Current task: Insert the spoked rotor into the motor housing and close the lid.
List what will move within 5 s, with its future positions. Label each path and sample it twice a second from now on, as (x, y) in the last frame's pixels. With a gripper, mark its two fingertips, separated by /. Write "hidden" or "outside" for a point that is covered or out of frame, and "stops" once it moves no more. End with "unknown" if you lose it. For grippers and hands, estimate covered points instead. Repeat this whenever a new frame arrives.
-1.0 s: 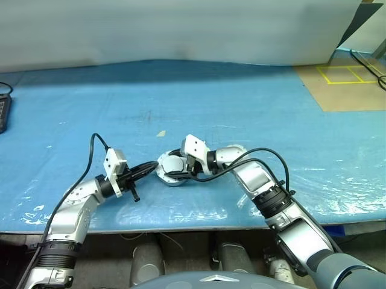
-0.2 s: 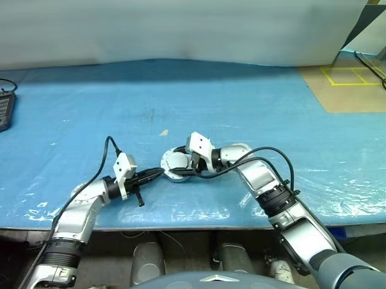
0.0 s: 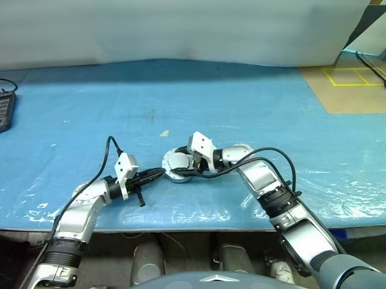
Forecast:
round silver lid: (179, 163) (180, 166) (180, 166) (180, 166) (179, 166) (179, 167) (178, 163) (187, 138) (181, 131) (173, 132) (166, 131)
silver motor housing: (179, 167) (181, 170) (181, 170) (181, 170) (180, 170) (179, 169) (179, 166) (188, 141) (182, 134) (174, 135) (167, 134)
left gripper: (166, 170)/(164, 169) (166, 170)/(164, 169) (165, 170)/(164, 169) (164, 169)/(163, 167) (163, 169)/(162, 167) (166, 168)/(164, 166) (166, 165)/(165, 164) (158, 148)/(155, 152) (162, 137)/(159, 144) (169, 131)/(166, 139) (170, 125)/(167, 135)
right gripper: (171, 170)/(175, 151) (177, 179)/(180, 154) (185, 157)/(193, 140) (195, 161)/(204, 154) (186, 169)/(194, 167) (189, 170)/(194, 169) (188, 163)/(193, 165) (200, 136)/(203, 141) (194, 129)/(198, 135) (188, 131)/(192, 137) (185, 130)/(189, 137)

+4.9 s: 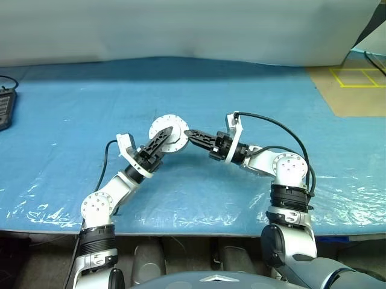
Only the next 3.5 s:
round silver lid: (169, 132) (156, 126) (143, 119) (116, 116) (100, 121) hidden (98, 123) (98, 123)
silver motor housing: (169, 135) (157, 129) (144, 122) (117, 119) (101, 125) hidden (98, 128) (98, 128)
left gripper: (173, 126)/(169, 136) (160, 120)/(157, 129) (147, 114)/(145, 123) (119, 110)/(120, 119) (91, 113)/(99, 126) (105, 102)/(124, 106) (144, 125)/(160, 138) (162, 138)/(175, 157)
right gripper: (184, 131)/(188, 138) (189, 127)/(192, 132) (194, 122)/(197, 127) (197, 120)/(200, 125) (198, 121)/(201, 124) (211, 112)/(221, 111) (217, 128)/(229, 116) (218, 138)/(232, 121)

